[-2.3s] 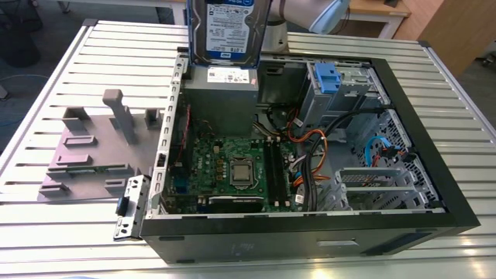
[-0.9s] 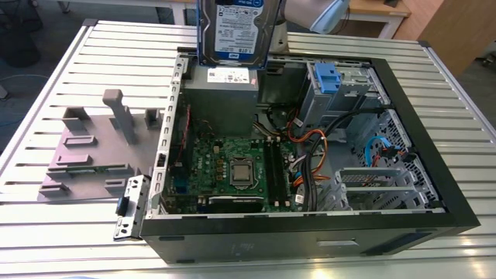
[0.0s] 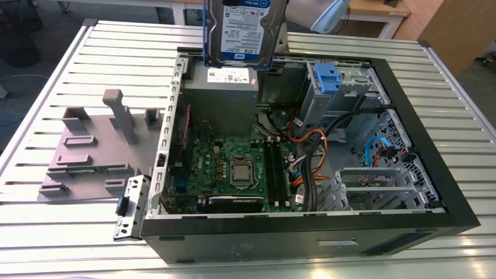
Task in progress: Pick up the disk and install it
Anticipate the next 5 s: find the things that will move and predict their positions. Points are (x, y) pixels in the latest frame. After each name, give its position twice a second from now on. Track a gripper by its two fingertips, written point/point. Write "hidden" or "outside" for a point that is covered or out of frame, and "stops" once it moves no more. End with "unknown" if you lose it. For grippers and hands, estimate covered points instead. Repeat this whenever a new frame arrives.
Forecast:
hard disk in blue caddy: (243, 27) (247, 28) (250, 28) (253, 28) (255, 29) (258, 29) (261, 30) (264, 30) (267, 30) (270, 30) (273, 31)
gripper: outside/(232, 6) outside/(235, 6) outside/(238, 7) outside/(241, 7) outside/(245, 7) outside/(248, 8) outside/(251, 8) outside/(254, 8) outside/(257, 9) outside/(260, 9) outside/(263, 10)

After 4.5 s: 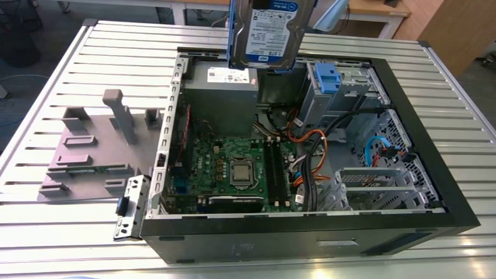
hard disk in blue caddy: (270, 30) (273, 31) (275, 31) (278, 31) (280, 32) (282, 32) (285, 32) (287, 32) (290, 33) (293, 33) (295, 33)
gripper: outside/(260, 9) outside/(263, 10) outside/(266, 10) (267, 0)/(269, 10) (270, 0)/(271, 10) (272, 1)/(274, 11) (275, 1)/(277, 11) (278, 2)/(280, 11) (280, 2)/(283, 12) (283, 2)/(285, 12) (286, 2)/(288, 12)

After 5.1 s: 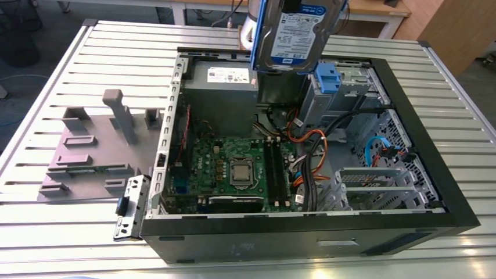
hard disk in blue caddy: (295, 33) (298, 33) (300, 34) (302, 34) (305, 34) (305, 35) (305, 35) (306, 36) stops
gripper: (286, 2)/(289, 12) (288, 3)/(291, 13) (290, 3)/(293, 13) (293, 3)/(296, 13) (295, 3)/(298, 13) stops

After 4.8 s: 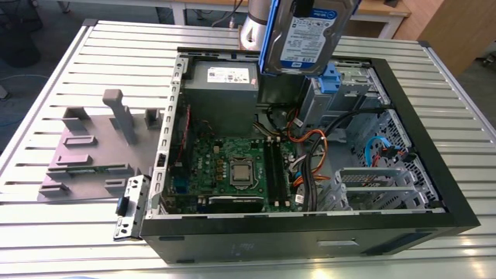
hard disk in blue caddy: (306, 38) (307, 42) (308, 46) (310, 50) (312, 55) (313, 58) (314, 59) stops
gripper: (296, 6)/(299, 16) (298, 13)/(302, 23) (299, 16)/(303, 27) (300, 17)/(303, 28) (301, 23)/(305, 35) (302, 23)/(305, 35) (302, 25)/(306, 37) (303, 26)/(306, 38) (303, 27)/(307, 39) (303, 27)/(307, 39) (305, 34)/(309, 47)

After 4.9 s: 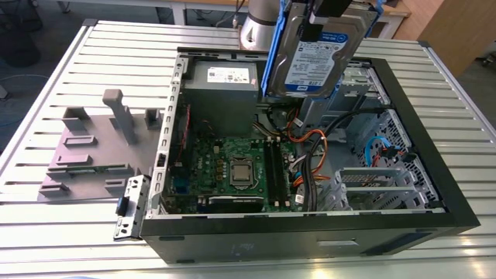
hard disk in blue caddy: (315, 61) (317, 68) (319, 71) (323, 80) (326, 86) (327, 87) (327, 88) (328, 90) (328, 92) (329, 94) (330, 96)
gripper: (304, 29)/(307, 42) (306, 37)/(310, 50) (306, 37)/(310, 50) (306, 38)/(310, 51) (312, 56)/(317, 71) (312, 56)/(317, 72) (313, 58)/(317, 73) (313, 59)/(317, 74) (314, 61)/(318, 77) (314, 63)/(318, 79) (315, 65)/(319, 81)

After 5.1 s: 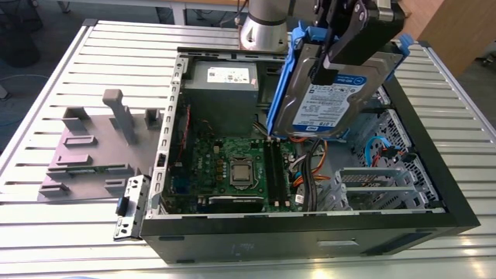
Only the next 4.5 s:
hard disk in blue caddy: (330, 96) (333, 98) (336, 99) (337, 99) (340, 103) (343, 107) (343, 109) (344, 111) (345, 113) (346, 116)
gripper: (316, 65)/(320, 81) (319, 66)/(323, 82) (321, 67)/(325, 83) (322, 68)/(327, 84) (323, 68)/(327, 84) (328, 76)/(333, 93) (328, 77)/(333, 94) (328, 79)/(333, 95) (329, 83)/(334, 100) (330, 85)/(335, 102)

